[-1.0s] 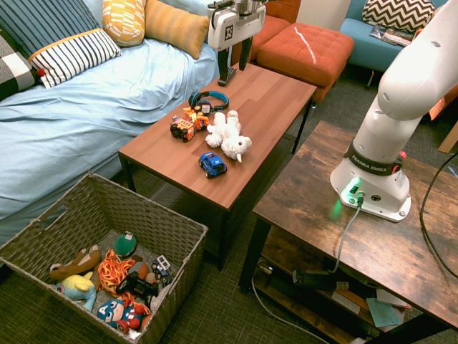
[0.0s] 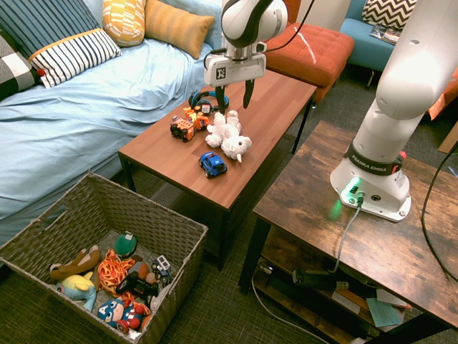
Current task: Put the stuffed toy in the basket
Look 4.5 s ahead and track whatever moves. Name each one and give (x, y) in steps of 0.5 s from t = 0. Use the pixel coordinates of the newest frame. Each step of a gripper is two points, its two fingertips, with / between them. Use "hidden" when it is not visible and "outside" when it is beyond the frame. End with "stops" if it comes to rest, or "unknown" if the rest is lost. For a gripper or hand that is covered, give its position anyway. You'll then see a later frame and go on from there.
white plush unicorn: (228, 135) (228, 136) (227, 136) (227, 136) (223, 135) (225, 125) (186, 117) (143, 146) (129, 188) (120, 193)
gripper: (244, 109)/(224, 115) (239, 128)/(219, 133) (238, 138)/(218, 144) (236, 139)/(219, 144) (230, 140)/(221, 143) (232, 125)/(229, 126) (194, 107)/(191, 109) (147, 148)/(144, 151) (132, 188)/(130, 191) (131, 183)/(127, 190)

